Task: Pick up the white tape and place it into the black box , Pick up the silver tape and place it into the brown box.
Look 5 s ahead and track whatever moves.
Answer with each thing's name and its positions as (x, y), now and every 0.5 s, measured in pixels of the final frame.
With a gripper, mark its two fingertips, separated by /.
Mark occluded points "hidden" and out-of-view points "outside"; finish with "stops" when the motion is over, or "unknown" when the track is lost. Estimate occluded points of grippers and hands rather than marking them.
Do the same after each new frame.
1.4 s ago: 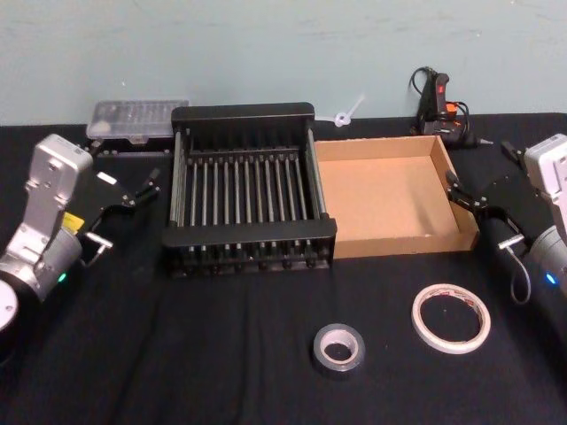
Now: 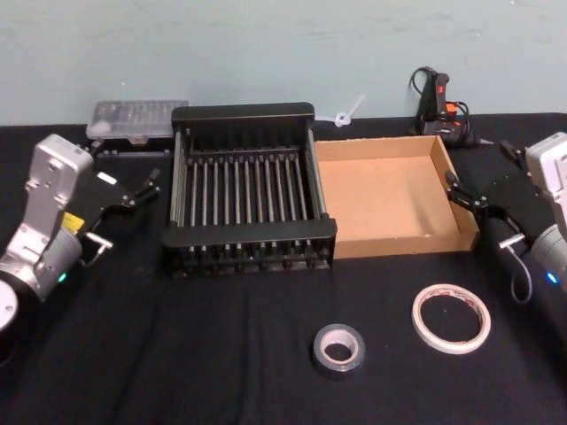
robot's right gripper: (449, 171)/(501, 145) (452, 176)/(501, 151) (467, 208)/(513, 177) (465, 259)/(506, 228) (455, 294)/(493, 266) (453, 305)/(490, 277) (451, 308)/(488, 281) (450, 311)/(487, 284) (450, 311)/(487, 284) (450, 311)/(487, 284) (455, 306)/(481, 288)

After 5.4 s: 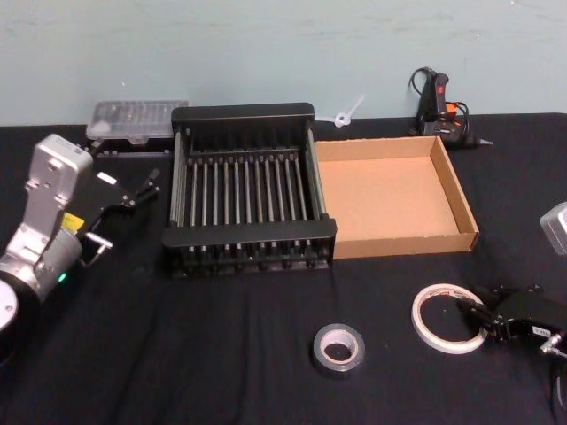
white tape roll: (451, 319) (455, 323) (455, 323) (468, 286) (459, 237) (424, 198) (358, 178) (318, 173) (300, 173) (283, 173) (280, 199)
robot's right gripper: (464, 301)/(475, 293) (469, 299)/(473, 296) (469, 299)/(473, 296) (487, 261)/(491, 257) (487, 214)/(493, 210) (443, 169)/(448, 166) (381, 153)/(386, 149) (324, 148)/(328, 144) (297, 148)/(301, 144) (293, 148)/(297, 144) (286, 151)/(300, 138)

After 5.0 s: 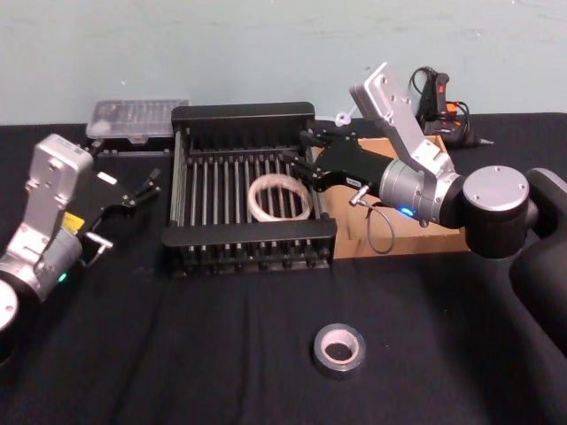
robot's right gripper: (286, 151)/(300, 138) (277, 160)/(308, 130) (279, 158)/(315, 125) (328, 166)/(365, 131) (374, 218)/(410, 182) (358, 286)/(388, 245) (340, 324)/(365, 280) (335, 348)/(358, 304) (331, 348)/(353, 305) (331, 348)/(354, 304) (334, 339)/(349, 311)

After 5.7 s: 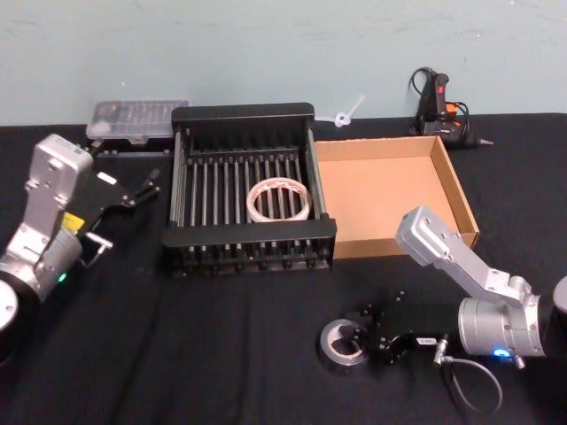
silver tape roll: (345, 346) (346, 342) (377, 274) (391, 226) (396, 192) stops
robot's right gripper: (342, 329)/(346, 321) (343, 324)/(348, 315) (378, 258)/(384, 251) (402, 199)/(409, 194) (401, 176)/(408, 171) (399, 173)/(406, 169) (394, 176)/(409, 166) (385, 182)/(417, 160) (384, 181)/(423, 156) (414, 154)/(464, 129) (430, 172)/(481, 149)

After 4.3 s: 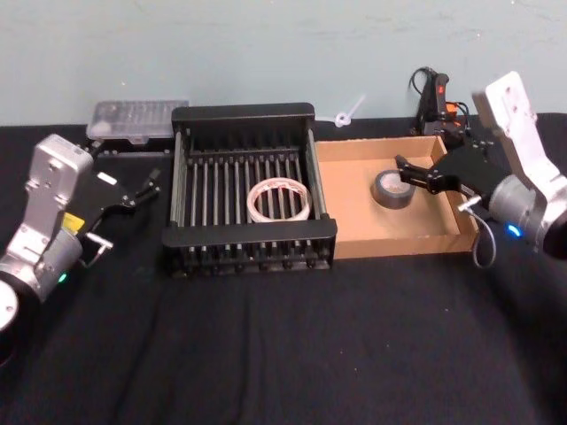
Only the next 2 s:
robot's right gripper: (400, 156)/(445, 131) (427, 166)/(479, 143) (429, 174)/(481, 152) stops

